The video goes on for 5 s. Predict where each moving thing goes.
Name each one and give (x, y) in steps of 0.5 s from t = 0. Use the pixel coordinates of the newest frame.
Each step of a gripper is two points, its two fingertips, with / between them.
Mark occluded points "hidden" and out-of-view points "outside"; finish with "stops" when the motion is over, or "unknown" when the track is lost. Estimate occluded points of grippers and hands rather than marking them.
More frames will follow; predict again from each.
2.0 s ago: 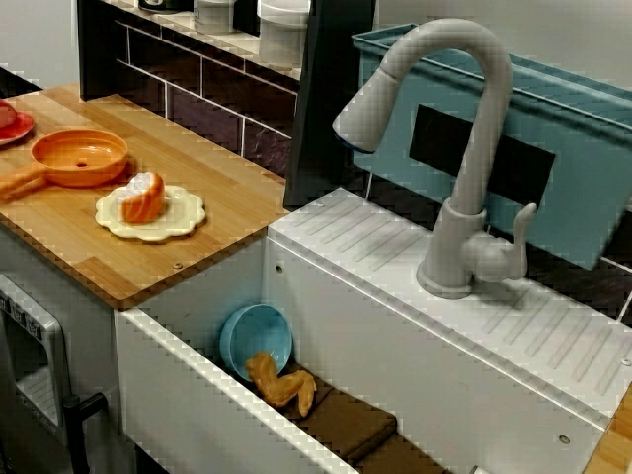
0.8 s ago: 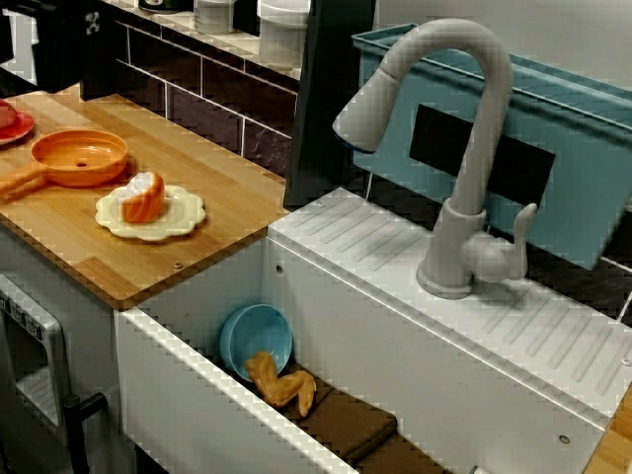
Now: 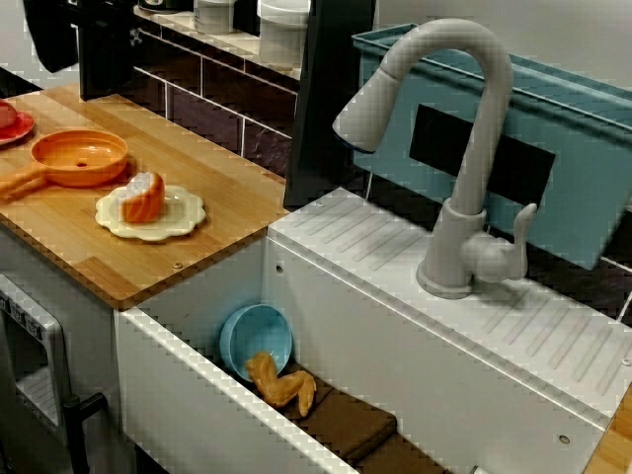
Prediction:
black robot gripper: (58, 70)/(107, 91) (62, 73)/(110, 92) (65, 75)/(114, 94) (63, 107)/(110, 125) (64, 134)/(110, 150) (74, 151)/(120, 166) (101, 162)/(148, 175) (104, 173)/(152, 186) (107, 182)/(154, 195) (106, 187)/(153, 200) (105, 199)/(153, 211)

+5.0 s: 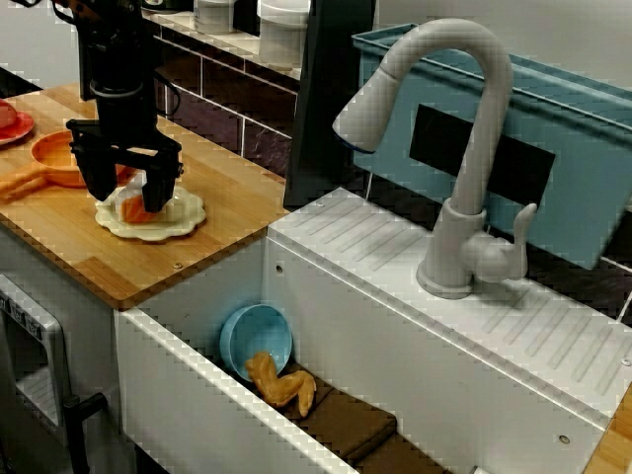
orange and white toy sushi: (139, 198) (133, 198) (126, 198) (105, 187) (74, 137) (60, 110) (54, 104) (44, 109) (65, 129) (87, 149) (87, 150)
cream scalloped plate: (150, 211) (148, 211) (141, 211) (125, 209) stops
black robot gripper: (105, 199)/(153, 211) (100, 201)/(149, 213) (94, 206)/(140, 216) (79, 199)/(115, 205) (51, 149)/(89, 149) (37, 123)/(77, 123) (30, 117)/(69, 117) (21, 122)/(60, 122) (16, 134)/(60, 133) (13, 141)/(63, 140) (19, 119)/(67, 122)

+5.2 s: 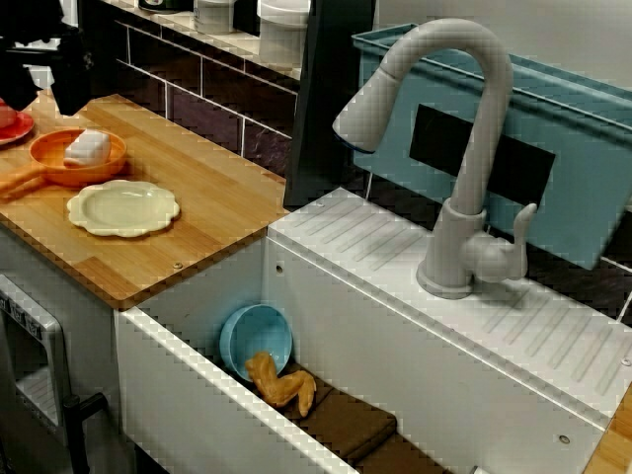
black robot gripper: (22, 110)/(68, 115) (63, 117)/(101, 131) (85, 156)/(110, 165) (108, 196)/(120, 200) (105, 208)/(114, 211) (113, 217)/(123, 220) (132, 222)/(142, 225) (154, 225)/(164, 228) (172, 227)/(182, 230) (150, 210)/(159, 213) (122, 200)/(132, 203)

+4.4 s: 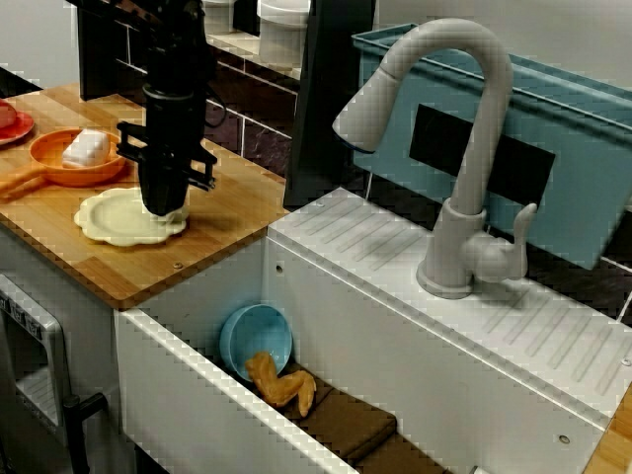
cream scalloped plate: (131, 216) (131, 216) (131, 216) (131, 216) (136, 216) (146, 216) (173, 229) (194, 242) (202, 247) stops
black robot gripper: (155, 212)/(165, 215) (128, 202)/(138, 205) (113, 200)/(123, 202) (127, 212)/(137, 214) (145, 223)/(155, 225) (157, 229)/(167, 231) (181, 246)/(191, 248) (203, 261)/(213, 264) (219, 260)/(229, 263) (216, 245)/(226, 248) (206, 231)/(216, 233)

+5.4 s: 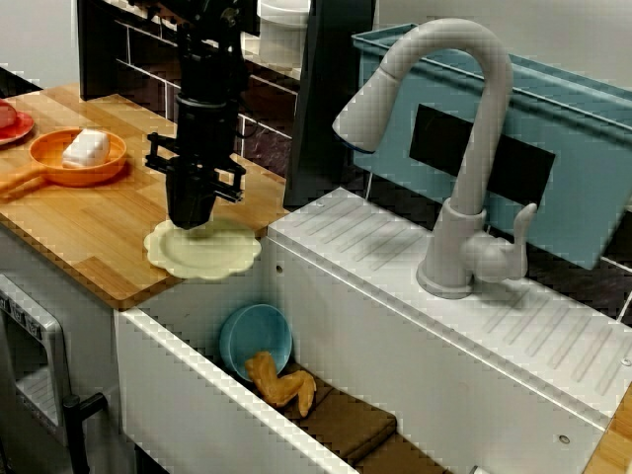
cream scalloped plate: (202, 247) (203, 246) (204, 243) (212, 255) (218, 263) (219, 280) (219, 337) stops
black robot gripper: (182, 227)/(192, 229) (166, 219)/(176, 221) (169, 237)/(179, 239) (198, 252)/(208, 254) (216, 261)/(225, 264) (215, 263)/(225, 266) (210, 271)/(220, 273) (173, 227)/(211, 239) (150, 196)/(194, 212) (120, 163)/(167, 182) (83, 137)/(128, 160)

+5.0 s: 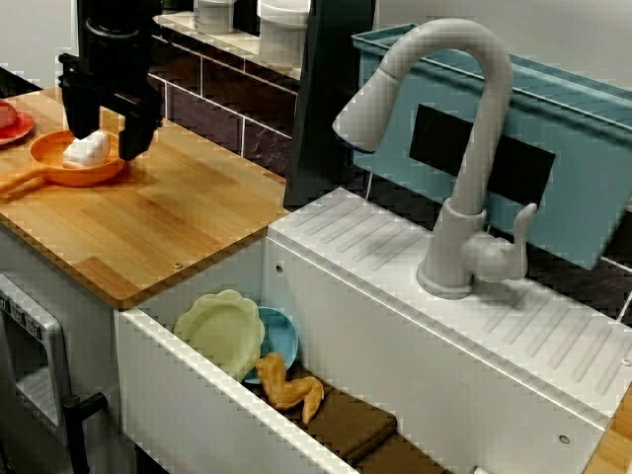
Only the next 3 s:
black robot gripper: (83, 137)/(128, 160) (55, 124)/(99, 146) (39, 119)/(82, 140) (39, 129)/(84, 146) (50, 131)/(96, 143) (60, 131)/(106, 139) (60, 139)/(105, 147)

